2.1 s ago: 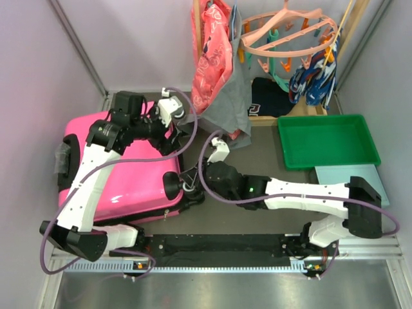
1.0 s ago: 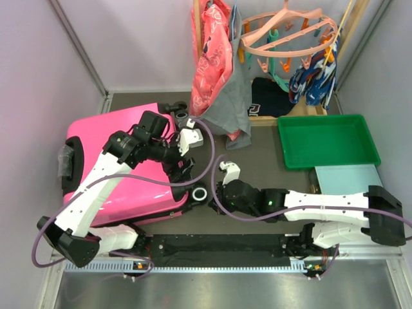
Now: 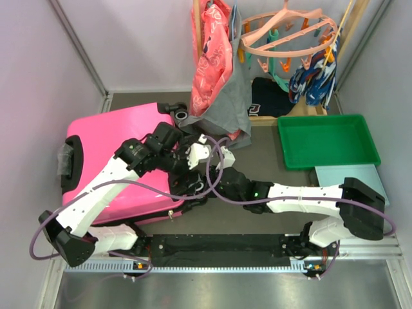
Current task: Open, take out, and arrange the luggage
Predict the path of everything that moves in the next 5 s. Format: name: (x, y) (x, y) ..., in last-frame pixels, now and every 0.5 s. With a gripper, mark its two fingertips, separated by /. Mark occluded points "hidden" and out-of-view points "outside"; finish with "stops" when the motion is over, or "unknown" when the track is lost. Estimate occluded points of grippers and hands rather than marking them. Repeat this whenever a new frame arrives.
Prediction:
robot's left gripper: (190, 170)/(195, 192) (192, 175)/(194, 195) (191, 180)/(193, 193) (191, 162)/(196, 173) (191, 159)/(197, 170) (192, 157)/(198, 168) stops
robot's right gripper: (192, 184)/(193, 184) (193, 184)/(193, 184) (203, 180)/(203, 180) (197, 197)/(206, 191) (177, 203)/(187, 196) (179, 203)/(189, 196) (174, 200)/(182, 196) (177, 195)/(179, 194) (180, 195)/(183, 194) (176, 195)/(185, 192) (176, 194)/(183, 191)

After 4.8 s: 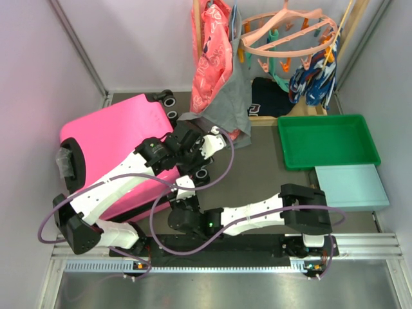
pink hard-shell suitcase: (125, 157) (125, 157) (125, 157) (125, 157) (124, 157) (124, 156) (124, 156) (123, 158) (121, 162) (118, 166) (117, 167)
robot's left gripper: (192, 156)/(198, 167) (192, 156)/(198, 167) (192, 156)/(198, 167) (192, 155)/(198, 167) (192, 155)/(198, 167) (192, 155)/(197, 166) (190, 155)/(196, 167) (189, 159)/(194, 170) (183, 174)/(187, 186) (178, 188)/(179, 201) (175, 190)/(175, 204)
robot's right gripper: (173, 195)/(183, 191) (179, 193)/(182, 192) (183, 194)/(184, 194) (181, 194)/(183, 193) (183, 193)/(183, 193) (187, 191)/(188, 191) (192, 187)/(193, 187) (195, 184)/(195, 184) (192, 185)/(192, 185) (187, 179)/(187, 179) (184, 153)/(184, 153)

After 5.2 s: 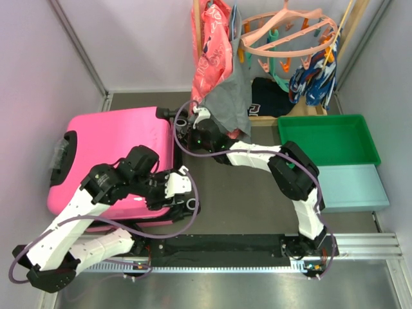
pink hard-shell suitcase: (116, 167) (117, 167) (117, 167) (117, 167) (117, 167) (117, 167) (117, 167) (122, 166) stops
robot's left gripper: (172, 192)/(172, 206) (172, 193)/(171, 208) (172, 167)/(179, 193) (165, 112)/(178, 130) (175, 109)/(184, 128) (178, 113)/(182, 125) (183, 118)/(184, 129) (195, 156)/(194, 156) (191, 136)/(191, 154) (196, 123)/(195, 144) (196, 125)/(195, 136)
robot's right gripper: (183, 140)/(183, 140) (184, 131)/(185, 131) (184, 130)/(184, 130) (183, 129)/(183, 129) (183, 129)/(183, 129) (183, 128)/(183, 128) (186, 131)/(186, 131) (202, 141)/(203, 141) stops

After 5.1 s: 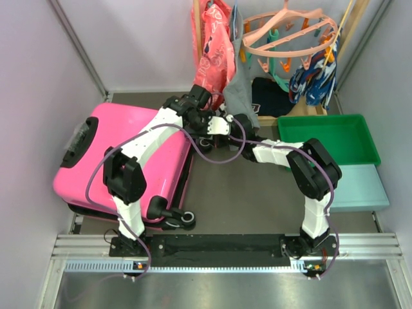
pink hard-shell suitcase: (124, 165) (123, 165) (122, 165) (121, 165) (121, 165) (122, 165) (123, 165) (123, 165) (125, 164) (127, 162) (140, 150)
robot's left gripper: (196, 125)/(195, 136) (200, 129)/(197, 140) (199, 128)/(197, 139) (198, 127)/(195, 139) (199, 127)/(199, 139) (188, 127)/(197, 150) (113, 131)/(130, 138) (86, 174)/(102, 174) (68, 213)/(80, 216) (58, 198)/(72, 197) (66, 161)/(78, 160)
robot's right gripper: (204, 139)/(204, 139) (202, 141)/(202, 141) (199, 141)/(199, 141) (196, 142)/(199, 139) (199, 146)/(204, 141) (204, 149)/(216, 135) (200, 128)/(215, 112) (187, 144)/(198, 127) (190, 139)/(195, 131) (194, 140)/(200, 132) (204, 147)/(212, 140)

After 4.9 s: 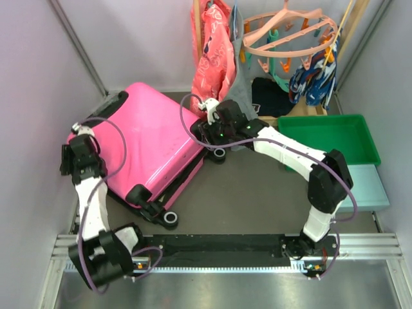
pink hard-shell suitcase: (138, 151) (146, 146) stops
robot's left gripper: (64, 169)/(77, 169) (71, 140)/(83, 140) (120, 121)/(136, 128) (167, 131)/(178, 144) (192, 147)/(189, 173) (205, 156)/(193, 179) (206, 157)/(193, 179) (206, 158)/(192, 178) (206, 160)/(193, 168) stops
robot's right gripper: (203, 144)/(211, 137) (199, 158)/(209, 153) (192, 169)/(202, 165) (193, 178)/(210, 167) (226, 169)/(239, 161) (216, 167)/(217, 167) (201, 173)/(202, 172) (199, 171)/(199, 171) (199, 171)/(200, 171) (205, 169)/(209, 167) (209, 169)/(215, 166)

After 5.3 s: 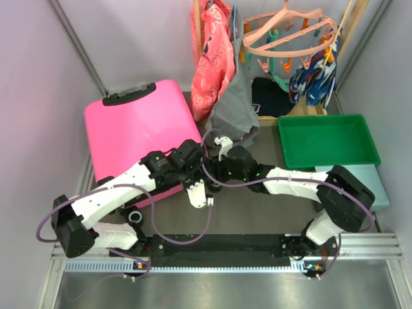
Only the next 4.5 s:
robot's left gripper: (205, 160)/(192, 169) (205, 160)/(192, 170) (204, 163)/(191, 173) (204, 164)/(190, 173) (204, 164)/(190, 173) (202, 168)/(187, 177) stops
robot's right gripper: (203, 177)/(209, 173) (204, 177)/(204, 177) (208, 175)/(209, 175) (213, 171)/(213, 170) (215, 170)/(215, 170) (210, 158)/(216, 155) (210, 171)/(216, 167) (206, 170)/(210, 167) (210, 167)/(212, 165) (214, 163)/(219, 159)

